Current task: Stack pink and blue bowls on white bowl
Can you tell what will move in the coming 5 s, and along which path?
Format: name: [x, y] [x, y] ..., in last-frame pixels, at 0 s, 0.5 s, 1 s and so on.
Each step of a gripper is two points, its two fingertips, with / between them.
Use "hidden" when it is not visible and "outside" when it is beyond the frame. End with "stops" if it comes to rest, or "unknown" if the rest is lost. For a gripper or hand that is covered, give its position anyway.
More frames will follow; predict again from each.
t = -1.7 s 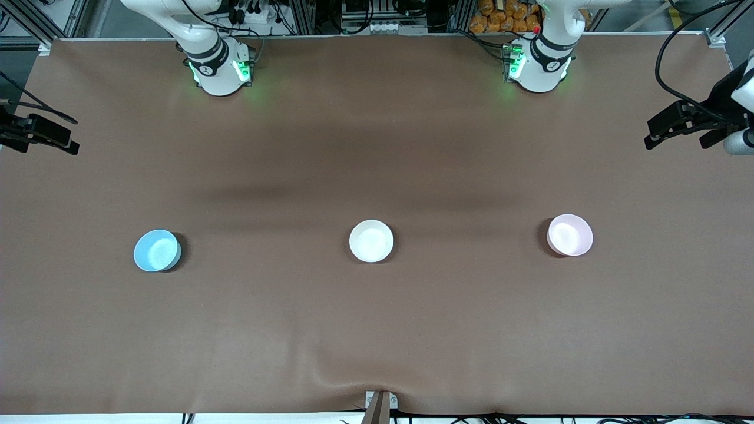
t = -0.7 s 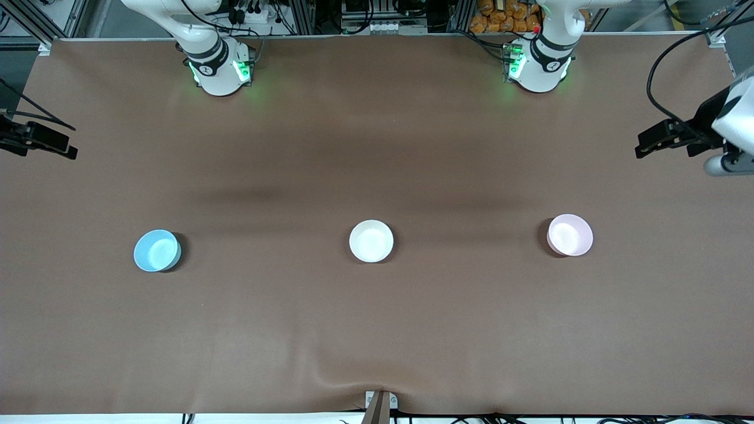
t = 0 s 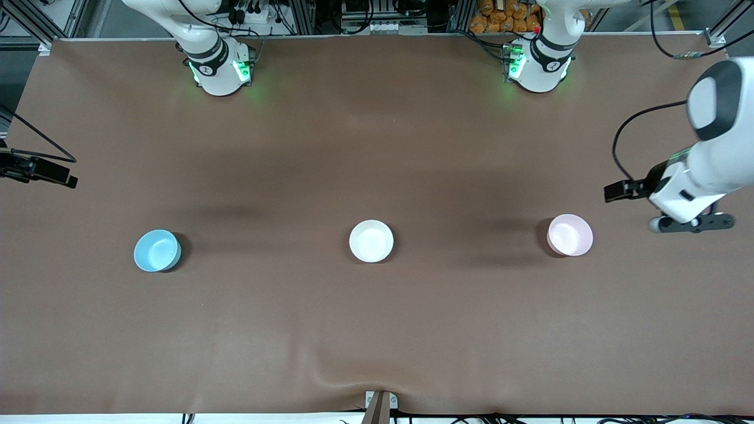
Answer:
pink bowl: [570, 234] [570, 234] [570, 234] [570, 234] [571, 238] [551, 245] [491, 242] [422, 229] [391, 230] [368, 235] [367, 238]
robot's left gripper: [608, 199]/[649, 196] [588, 213]/[625, 212] [586, 233]/[619, 233] [583, 238]/[606, 238] [586, 241]/[592, 241] [579, 248]/[581, 248] [520, 247]/[521, 247] [443, 226]/[444, 226] [402, 226]/[403, 226] [387, 233]/[388, 233] [389, 237]/[390, 237]
robot's right gripper: [32, 178]/[74, 183] [61, 203]/[100, 207] [84, 204]/[122, 207] [86, 204]/[123, 207] [91, 204]/[128, 206] [93, 203]/[130, 204] [95, 202]/[132, 203] [96, 202]/[132, 203] [96, 202]/[132, 203] [89, 203]/[124, 206] [100, 215]/[132, 219]

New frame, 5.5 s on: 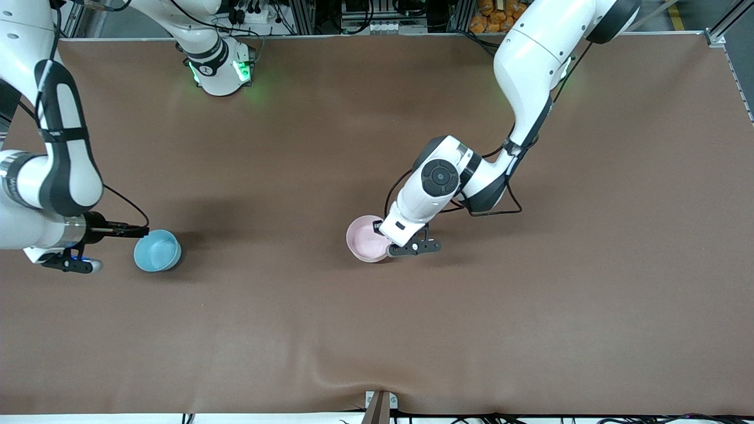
blue bowl: [157, 251] [157, 251] [157, 251] [157, 251] [159, 249] [156, 248] [149, 248] [181, 242] [248, 237] [292, 235] [336, 233]
robot's left gripper: [388, 235]/[389, 235] [389, 235]/[390, 235] [390, 234]/[391, 234] [380, 236]/[398, 234] [388, 240]/[420, 235] [434, 241]/[470, 236] [497, 236]/[536, 233] [560, 199]/[603, 199] [617, 146]/[665, 143] [630, 130]/[680, 128] [636, 136]/[687, 133]
robot's right gripper: [116, 226]/[146, 231] [127, 232]/[156, 237] [130, 233]/[158, 236] [132, 238]/[154, 241] [145, 244]/[148, 244] [144, 246]/[145, 247] [129, 245]/[130, 245] [158, 243]/[159, 243] [237, 229]/[238, 229] [311, 224]/[312, 224] [341, 224]/[342, 224]

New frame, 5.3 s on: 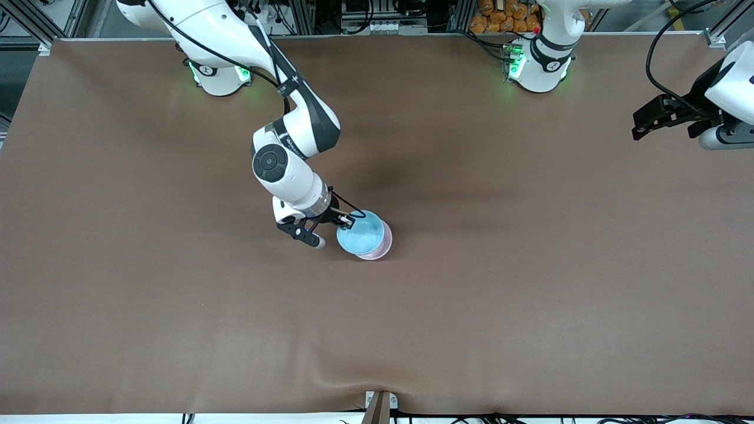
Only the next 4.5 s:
robot's left gripper: [636, 136]/[687, 133] [648, 138]/[699, 133] [655, 139]/[705, 134] [650, 138]/[701, 134] stops
robot's right gripper: [344, 226]/[345, 227] [355, 224]/[356, 224] [357, 221]/[358, 222] [351, 226]/[352, 226] [348, 224]/[356, 229] [327, 229]/[354, 239] [219, 220]/[250, 227] [114, 181]/[152, 183] [50, 140]/[95, 139] [47, 140]/[93, 140]

